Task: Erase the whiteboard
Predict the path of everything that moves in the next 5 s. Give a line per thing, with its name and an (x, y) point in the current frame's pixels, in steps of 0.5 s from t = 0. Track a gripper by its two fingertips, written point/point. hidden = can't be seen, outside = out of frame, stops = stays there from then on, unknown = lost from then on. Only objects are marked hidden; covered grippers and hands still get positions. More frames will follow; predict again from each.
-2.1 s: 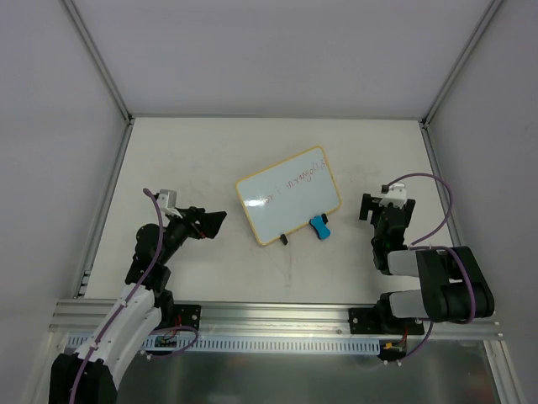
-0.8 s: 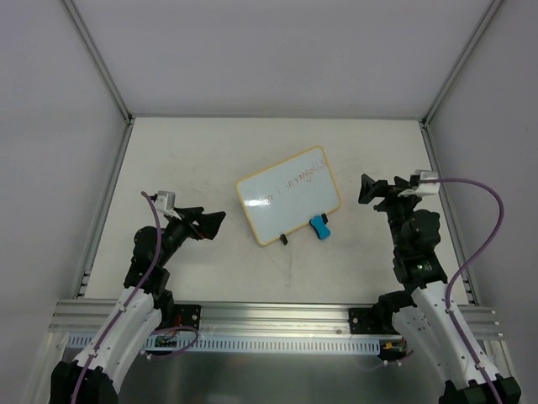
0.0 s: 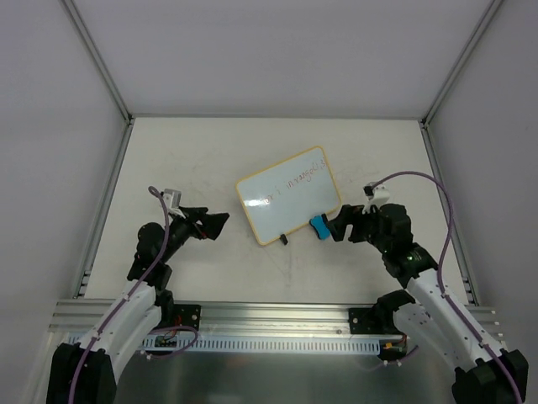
blue eraser: (319, 227) (319, 227) (319, 227) (319, 227) (317, 228) (317, 227) (317, 226) (318, 218) (316, 205) (310, 196) (303, 192)
robot's left gripper: (208, 208)/(228, 213) (215, 194)/(234, 199) (225, 187)/(242, 194) (226, 182)/(243, 190) (227, 182)/(243, 191) (226, 181)/(242, 190) (226, 181)/(241, 190) (227, 183)/(242, 191) (235, 186)/(245, 190) (241, 194)/(248, 196) (246, 200)/(252, 201)
robot's right gripper: (327, 223)/(349, 220) (322, 229)/(344, 225) (316, 231)/(337, 225) (315, 235)/(333, 229) (310, 234)/(324, 228) (311, 231)/(322, 226) (313, 228)/(320, 226) (316, 221)/(323, 218) (313, 207)/(320, 203) (308, 202)/(315, 198) (301, 193)/(308, 189)

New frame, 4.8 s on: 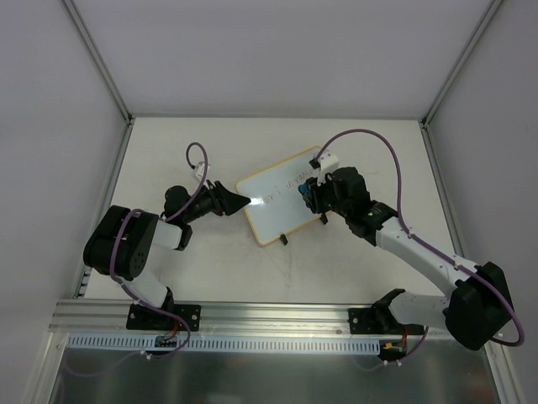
blue eraser: (307, 194) (299, 190) (294, 190) (288, 193) (278, 187) (270, 188) (268, 192) (272, 194) (289, 187) (300, 183) (281, 187)
robot's right gripper: (304, 196)/(312, 193) (297, 193)/(304, 188) (291, 193)/(298, 189) (285, 198)/(291, 193) (275, 185)/(282, 181) (268, 189)/(275, 185) (255, 206)/(262, 201) (258, 204)/(264, 200) (291, 188)/(298, 185) (303, 184)/(310, 182) (273, 193)/(280, 190)

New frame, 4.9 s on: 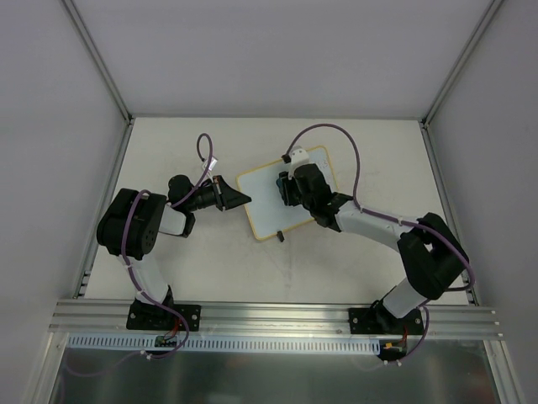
blue eraser: (282, 187) (275, 188) (277, 184) (286, 176) (261, 182) (277, 179) (295, 179) (310, 179) (299, 180) (286, 180) (294, 177)
robot's right gripper: (281, 190)/(288, 187) (267, 194)/(274, 191) (288, 179)/(295, 177) (287, 179)/(294, 177) (257, 186)/(264, 182) (271, 184)/(278, 181) (307, 181)/(314, 180) (317, 179)/(324, 179) (290, 185)/(297, 182) (284, 185)/(291, 182) (295, 177)/(302, 175)

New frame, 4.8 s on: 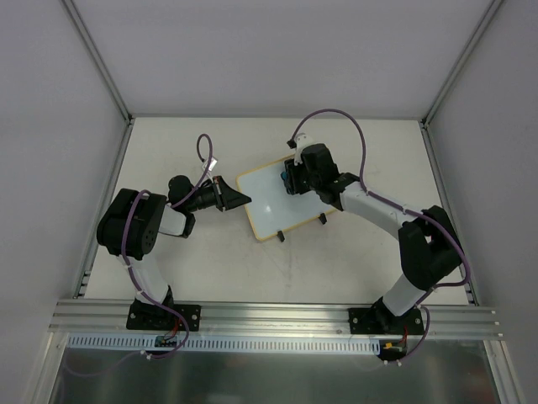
blue eraser: (288, 179) (304, 173) (320, 168) (332, 170) (343, 182) (341, 180) (332, 174) (331, 173) stops
robot's right gripper: (287, 183)/(294, 180) (310, 170)/(317, 169) (325, 164)/(332, 164) (329, 166)/(336, 166) (342, 185)/(350, 185) (340, 179)/(348, 179) (334, 172)/(342, 171) (337, 176)/(344, 174) stops

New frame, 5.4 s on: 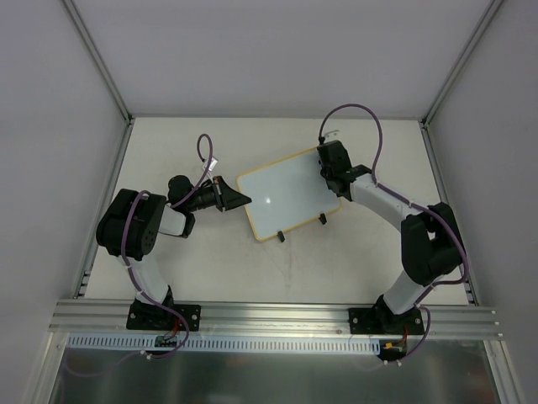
blue eraser: (328, 173) (327, 174) (326, 175) (327, 170) (324, 164) (322, 158) (323, 158) (326, 168) (333, 174) (332, 222) (325, 245)
robot's right gripper: (336, 178)/(343, 176) (332, 179)/(340, 177) (332, 181)/(340, 179) (333, 174)/(341, 172) (331, 169)/(339, 167) (328, 162)/(336, 160) (327, 160)/(335, 158) (333, 175)/(340, 173) (335, 176)/(344, 174) (329, 224)/(337, 222) (323, 244)/(331, 243)

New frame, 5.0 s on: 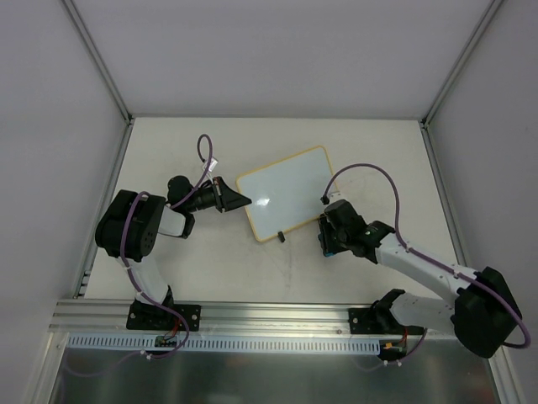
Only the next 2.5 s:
robot's left gripper: (252, 200)/(252, 200) (251, 201)/(252, 201) (250, 202)/(252, 203) (246, 202)/(250, 204) (228, 181)/(240, 192) (196, 204)/(217, 204)
robot's right gripper: (323, 245)/(331, 243) (321, 249)/(332, 246) (317, 244)/(335, 240) (317, 237)/(336, 233) (324, 217)/(349, 213) (332, 216)/(360, 215)

